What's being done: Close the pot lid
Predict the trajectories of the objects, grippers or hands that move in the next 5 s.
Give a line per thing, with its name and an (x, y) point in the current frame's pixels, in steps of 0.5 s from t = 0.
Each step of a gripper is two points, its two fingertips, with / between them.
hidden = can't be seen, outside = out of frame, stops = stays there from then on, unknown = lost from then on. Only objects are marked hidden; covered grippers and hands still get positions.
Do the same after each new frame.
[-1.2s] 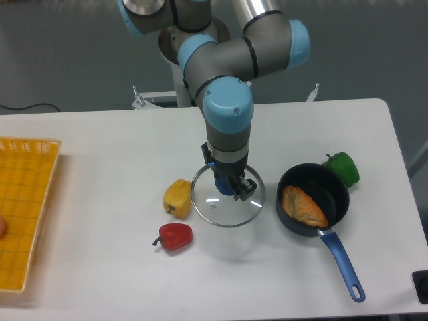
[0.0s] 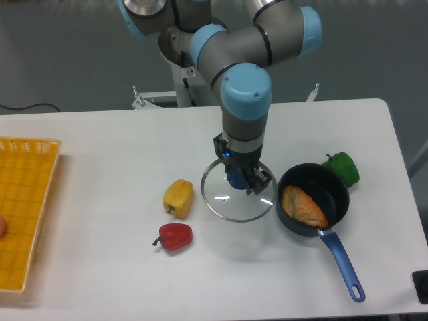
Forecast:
glass lid with blue knob: (239, 189) (255, 185) (280, 181) (300, 185) (309, 188) (310, 190) (311, 191) (311, 192) (312, 192) stops
gripper: (247, 189)/(232, 174) (264, 185)/(249, 169) (290, 181)/(275, 165) (309, 186)/(294, 170) (318, 191)/(303, 174) (318, 192)/(303, 176) (319, 194)/(304, 178) (319, 195)/(304, 179) (320, 195)/(306, 178) (323, 194)/(308, 178) (325, 196)/(310, 179)

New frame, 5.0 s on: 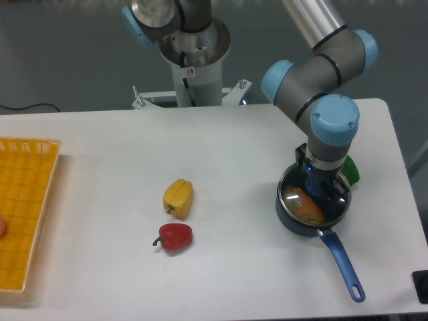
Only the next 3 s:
gripper: (325, 196)/(310, 179) (326, 198)/(311, 182) (325, 199)/(310, 183) (327, 201)/(308, 181) (330, 201)/(305, 173) (311, 182)/(286, 154) (312, 169)/(285, 141)

